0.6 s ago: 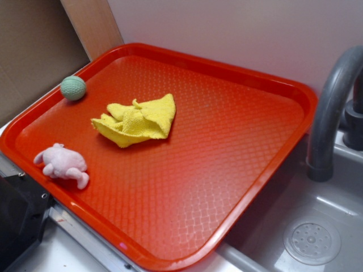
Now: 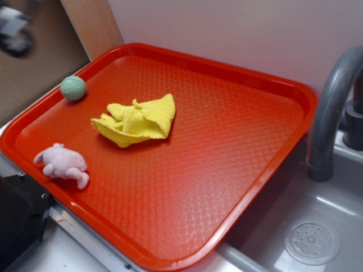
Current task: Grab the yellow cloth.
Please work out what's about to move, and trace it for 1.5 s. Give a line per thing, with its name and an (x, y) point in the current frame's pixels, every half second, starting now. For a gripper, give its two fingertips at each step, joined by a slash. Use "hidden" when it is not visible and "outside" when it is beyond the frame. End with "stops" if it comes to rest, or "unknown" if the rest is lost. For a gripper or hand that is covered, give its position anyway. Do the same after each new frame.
yellow cloth: (137, 121) (135, 119) (121, 113) (108, 106)
robot gripper: (20, 53)/(0, 32) (114, 95)/(68, 75) (109, 107)/(79, 92) (105, 118)/(90, 110)

